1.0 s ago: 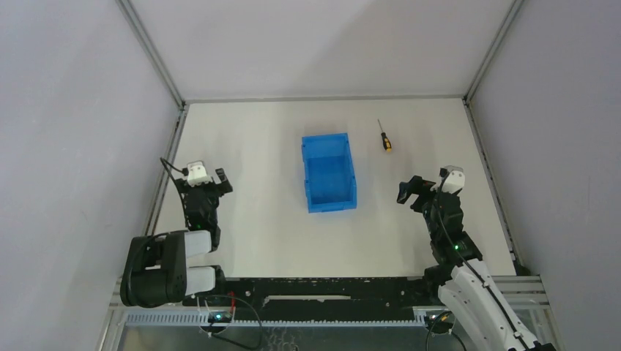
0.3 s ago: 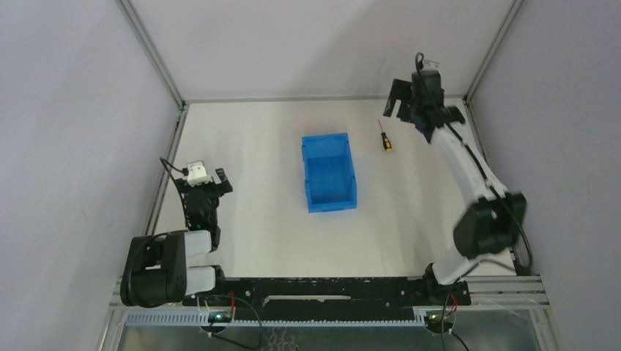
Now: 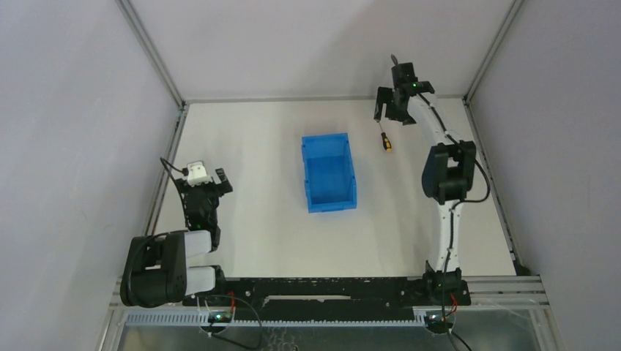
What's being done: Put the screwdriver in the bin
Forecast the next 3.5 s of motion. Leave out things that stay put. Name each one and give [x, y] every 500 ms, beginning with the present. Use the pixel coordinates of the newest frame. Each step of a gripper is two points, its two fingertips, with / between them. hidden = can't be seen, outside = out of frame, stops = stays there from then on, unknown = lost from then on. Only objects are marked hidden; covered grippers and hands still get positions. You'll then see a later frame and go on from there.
black and yellow screwdriver: [384, 138] [385, 137] [380, 140] [349, 164] [331, 178] [331, 185] stops
right gripper: [376, 120]/[404, 123] [376, 140]/[395, 142] [376, 147]/[383, 148] [346, 170]/[354, 169] [328, 183]/[337, 180] [321, 184]/[344, 177] [335, 162]/[367, 162] [408, 146]/[440, 156]

